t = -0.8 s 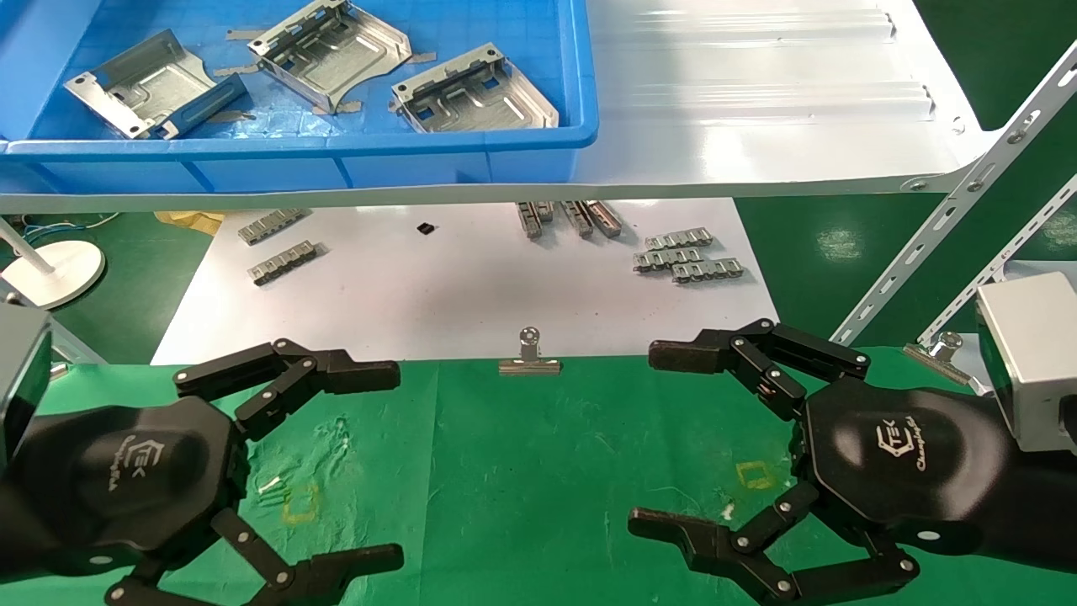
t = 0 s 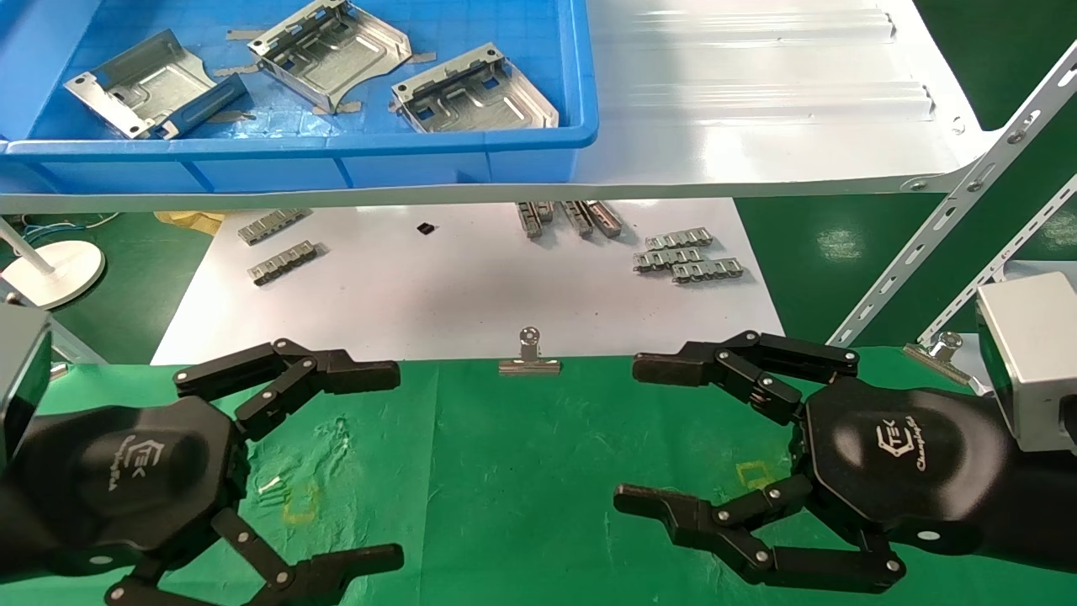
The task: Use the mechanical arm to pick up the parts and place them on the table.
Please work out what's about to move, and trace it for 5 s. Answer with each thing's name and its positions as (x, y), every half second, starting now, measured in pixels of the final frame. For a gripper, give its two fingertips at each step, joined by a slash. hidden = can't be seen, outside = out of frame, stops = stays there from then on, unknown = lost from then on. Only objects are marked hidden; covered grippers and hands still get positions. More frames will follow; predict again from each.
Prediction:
stamped metal bracket: (330, 52) (330, 52) (330, 52) (330, 52) (330, 52) (330, 52) (339, 59) (357, 48) (393, 56) (400, 185) (296, 396)
robot's left gripper: (420, 541)/(415, 391) (420, 541)/(415, 391) (416, 505)/(407, 359) (401, 153)/(359, 63) (367, 10)/outside (357, 43)/outside (361, 52)/(317, 19) (357, 47)/(338, 32) outside (410, 127)/(408, 111) (329, 356)/(331, 343)
robot's right gripper: (717, 475)/(717, 366) (702, 443)/(703, 388) (698, 421)/(698, 407) (698, 417)/(698, 411) (698, 417)/(698, 411) (698, 417)/(698, 411) (698, 417)/(698, 411) (698, 417)/(698, 411) (698, 421)/(698, 407) (703, 444)/(703, 387) (718, 476)/(717, 366)

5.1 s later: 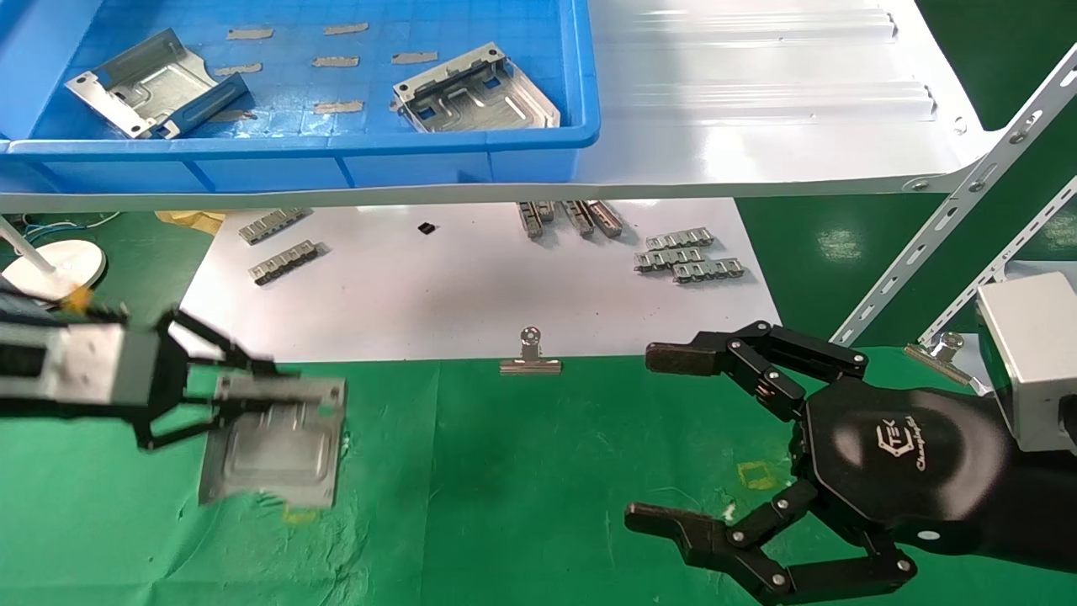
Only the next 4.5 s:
stamped metal bracket: (274, 441) (291, 487) (300, 497) stops
robot's left gripper: (321, 391)/(323, 378) (314, 454)/(316, 441) (317, 429)/(318, 402) (312, 390)/(303, 333) (336, 406)/(323, 326) (371, 415)/(356, 324) (396, 440)/(382, 335) (414, 502)/(405, 369) (422, 557)/(418, 399) (420, 546)/(415, 393)

